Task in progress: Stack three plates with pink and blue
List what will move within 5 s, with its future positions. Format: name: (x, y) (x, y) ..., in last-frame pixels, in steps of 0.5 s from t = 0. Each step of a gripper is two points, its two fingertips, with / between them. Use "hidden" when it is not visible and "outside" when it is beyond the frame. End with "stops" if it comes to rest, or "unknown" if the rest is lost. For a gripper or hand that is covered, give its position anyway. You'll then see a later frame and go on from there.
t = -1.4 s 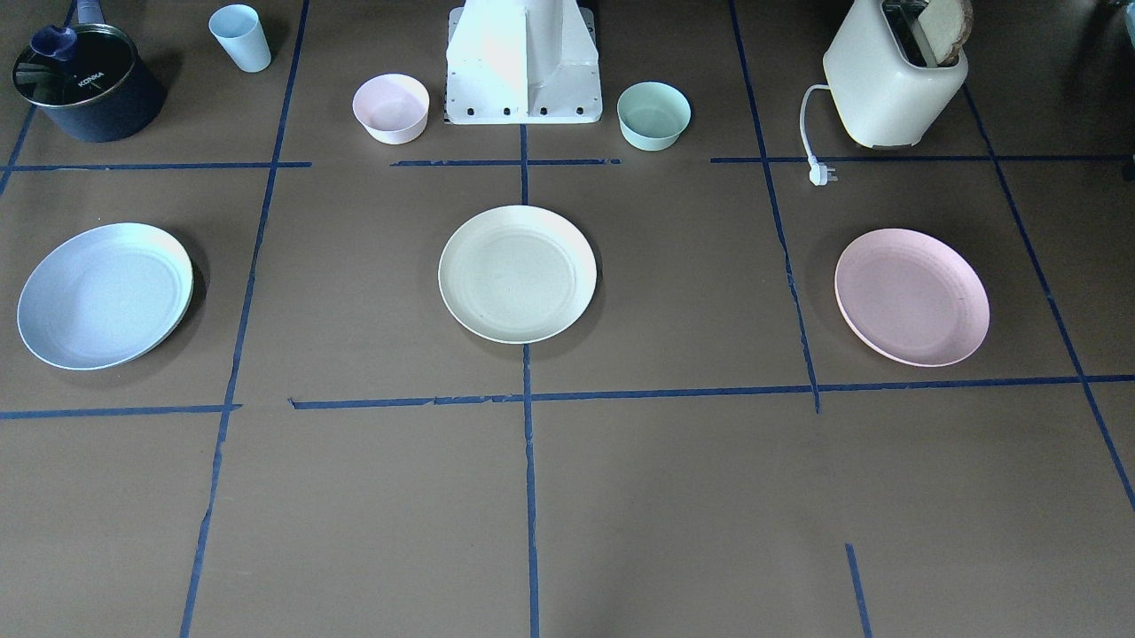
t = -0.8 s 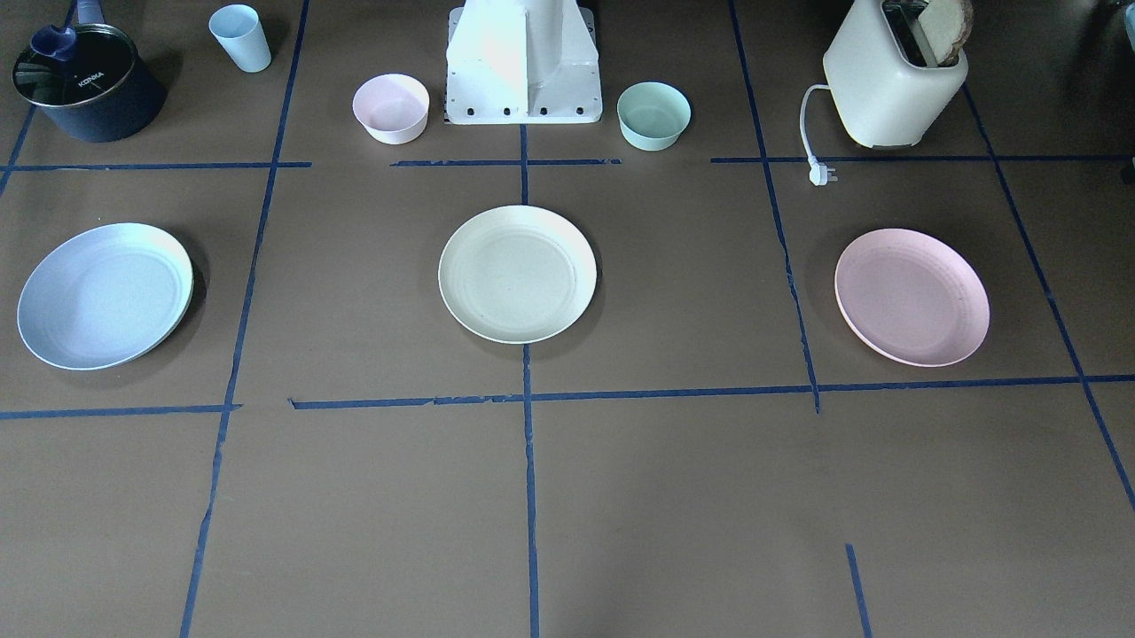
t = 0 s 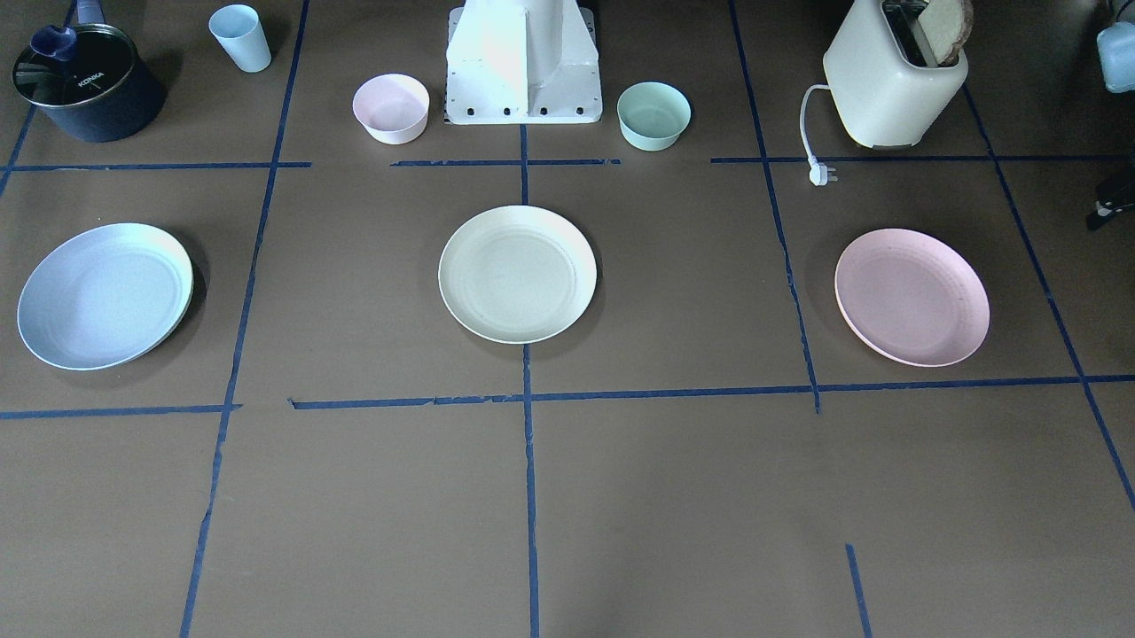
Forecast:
pink plate: (912, 298) (912, 298) (912, 298) (899, 295) (838, 289) (713, 283) (587, 277) (552, 275) (536, 273) (520, 272) (516, 271)
robot's left gripper: outside/(1089, 229) (1040, 287)/(986, 282) (996, 295)/(946, 292) (964, 300)/(951, 299) (929, 295)/(926, 295) (839, 309)/(837, 309) (661, 270)/(659, 270) (592, 254)/(589, 254) (598, 260)/(570, 261) (715, 254)/(654, 250) (939, 236)/(871, 220)

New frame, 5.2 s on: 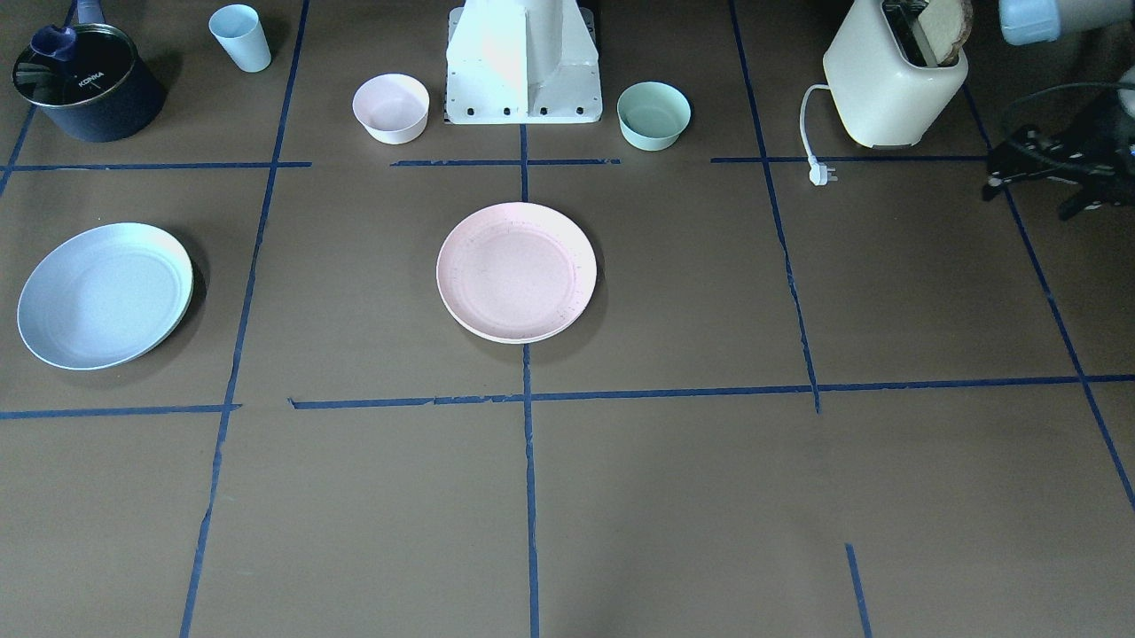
light blue plate: (105, 296) (105, 296) (105, 296) (107, 296) (112, 295) (117, 294) (227, 296) (343, 299) (458, 301) (488, 290) (504, 278)
robot's left gripper: (1041, 221)/(972, 202) outside/(1114, 149) outside/(1126, 141) stops
robot's right gripper: outside outside outside (48, 287)/outside (72, 294)/(26, 301) (59, 300)/(54, 301) (79, 304)/(75, 305) (210, 328)/(207, 329) (383, 306)/(380, 307) (454, 275)/(451, 275) (466, 264)/(448, 266)

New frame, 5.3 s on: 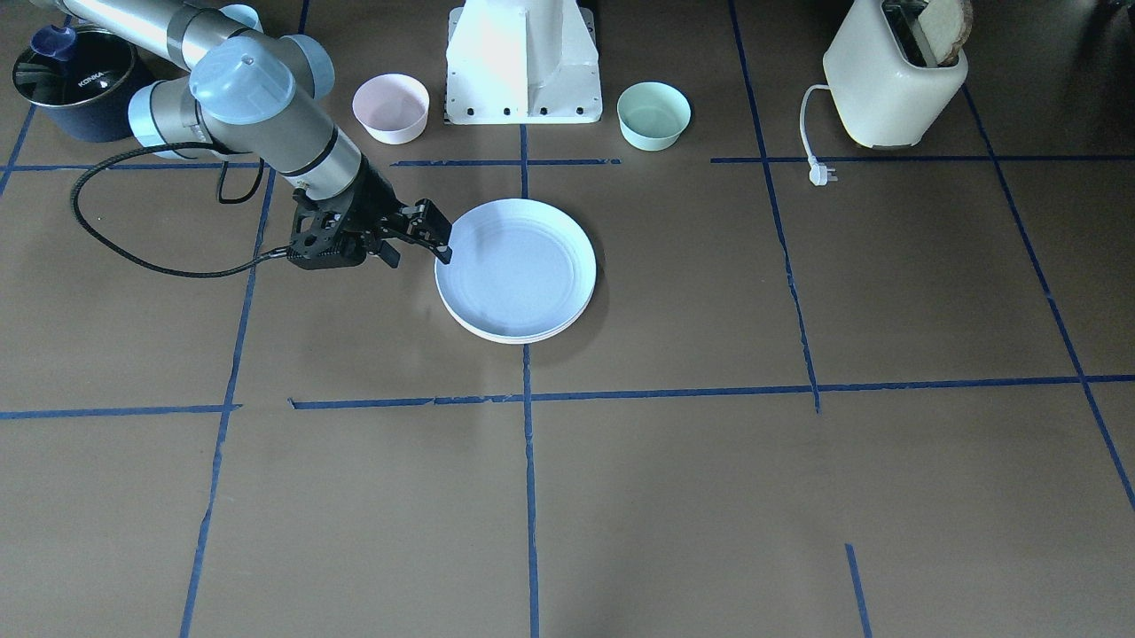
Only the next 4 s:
robot's left gripper: outside/(1128, 144) outside/(1133, 151) outside stops
robot's right gripper: (450, 261)/(406, 265) (361, 299)/(298, 305) (94, 324)/(22, 341) outside outside stops

